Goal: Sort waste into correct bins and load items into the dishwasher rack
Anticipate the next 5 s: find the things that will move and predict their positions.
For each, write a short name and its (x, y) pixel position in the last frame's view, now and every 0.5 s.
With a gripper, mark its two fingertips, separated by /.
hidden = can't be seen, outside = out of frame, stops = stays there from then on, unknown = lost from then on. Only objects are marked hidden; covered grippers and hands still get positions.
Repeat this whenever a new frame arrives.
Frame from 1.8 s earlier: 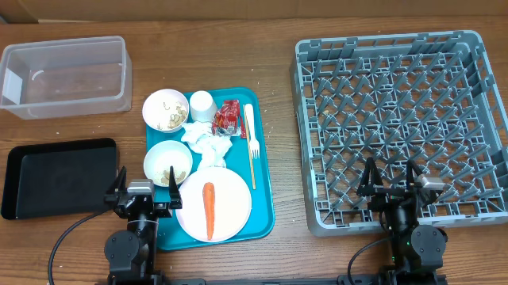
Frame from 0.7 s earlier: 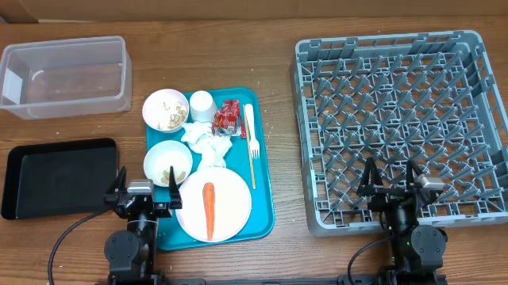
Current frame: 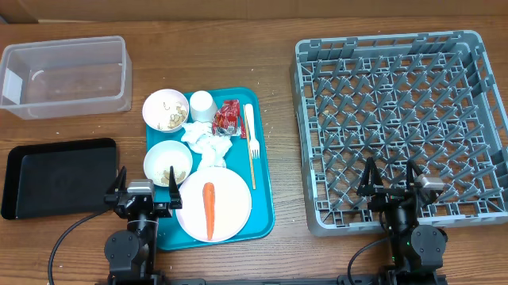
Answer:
robot's left gripper: (126, 168)/(170, 167) (151, 165)/(190, 171) (175, 177)/(207, 185) (159, 175)/(199, 171) (179, 180)/(222, 181) (185, 203)/(224, 194) (189, 210)/(225, 202) (196, 208)/(220, 203) (194, 210)/(215, 206) (190, 209)/(210, 205) (195, 209)/(208, 206)

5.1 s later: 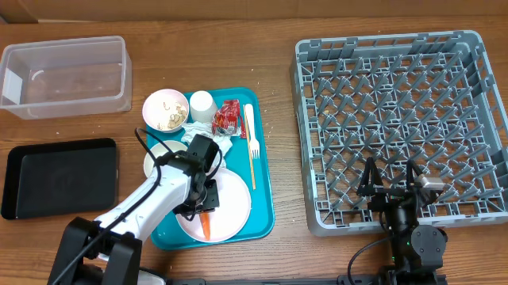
orange carrot: (203, 211) (198, 192) (121, 164) (78, 169) (71, 179) (74, 184) stops
robot's left gripper: (195, 209)/(206, 207) (193, 192)/(203, 190) (118, 164)/(125, 157) (70, 170)/(74, 160) (56, 185)/(60, 175) (63, 199)/(76, 164) (48, 175)/(61, 135) (130, 143)/(159, 119) (161, 153)/(197, 144) (176, 160)/(209, 155) (183, 158)/(201, 155)

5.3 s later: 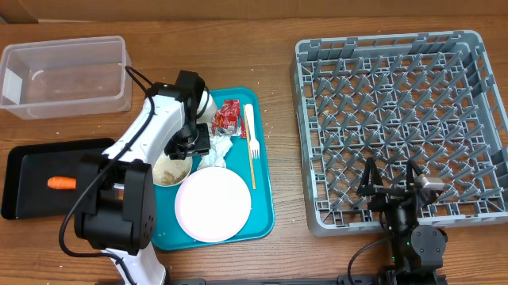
white bowl: (167, 163) (167, 163) (166, 165) (144, 148) (92, 146) (94, 144) (74, 142) (66, 144) (64, 144) (66, 143) (61, 140)
robot's left gripper: (184, 157)/(200, 155) (188, 162)/(195, 161) (189, 164)/(189, 164) (163, 140)/(163, 140) (108, 127)/(108, 127) (96, 128)/(96, 128) (79, 130)/(79, 130) (51, 139)/(51, 139) (54, 138)/(53, 138) (53, 138)/(53, 138) (48, 135)/(48, 135)

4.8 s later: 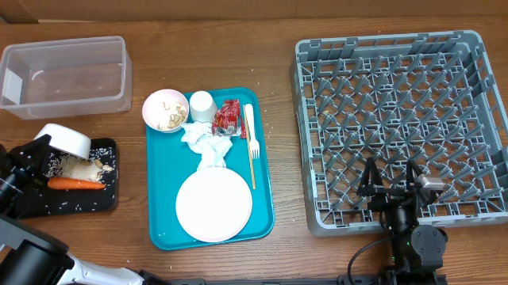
white bowl: (63, 142) (58, 137) (60, 138) (113, 146) (164, 162) (174, 166) (173, 166) (172, 166) (169, 164) stops
robot's left gripper: (49, 136)/(49, 136) (44, 133)/(44, 133) (46, 133)/(46, 133) (107, 123)/(108, 122) (169, 138)/(169, 138) (167, 139)/(167, 139) (206, 162)/(207, 161) (196, 165)/(198, 165) (197, 161)/(197, 161) (162, 109)/(182, 107) (147, 120)/(158, 119)

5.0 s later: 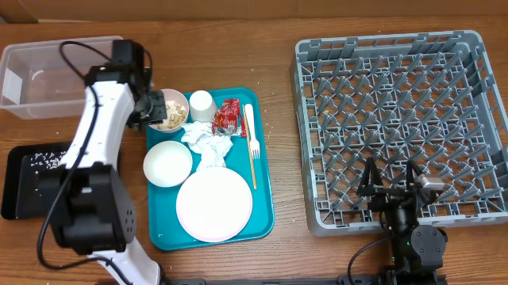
pink bowl: (166, 111) (166, 111) (166, 111) (165, 111) (163, 112) (151, 111) (142, 99) (126, 104) (99, 126) (83, 146) (70, 155)
white paper cup: (203, 106) (203, 106) (203, 106) (203, 106) (202, 106) (194, 107) stops
robot's left gripper: (147, 120)/(158, 119) (159, 123)/(175, 123) (160, 121)/(179, 124) (166, 124)/(181, 127) (171, 126)/(181, 129) (172, 120)/(172, 120) (160, 98)/(160, 98) (133, 93)/(133, 93) (87, 110)/(87, 110) (74, 131)/(74, 131) (49, 152)/(49, 151)

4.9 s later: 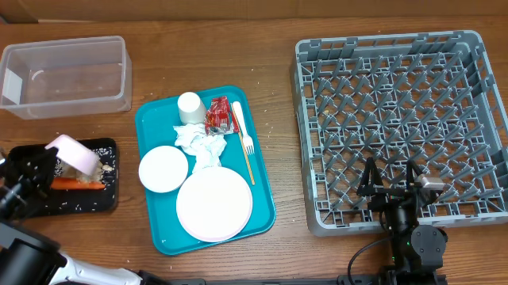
pink bowl: (73, 155) (57, 154) (74, 142) (122, 112) (148, 112) (150, 113) (153, 114) (155, 116) stops
robot's left gripper: (56, 149)/(56, 149) (39, 153)/(38, 153) (61, 140)/(61, 140) (137, 101)/(137, 101) (167, 105)/(167, 105) (171, 109)/(171, 109) (177, 108)/(177, 108) (170, 113)/(177, 114) (159, 94)/(180, 94) (174, 97)/(211, 93) (209, 112)/(248, 114)

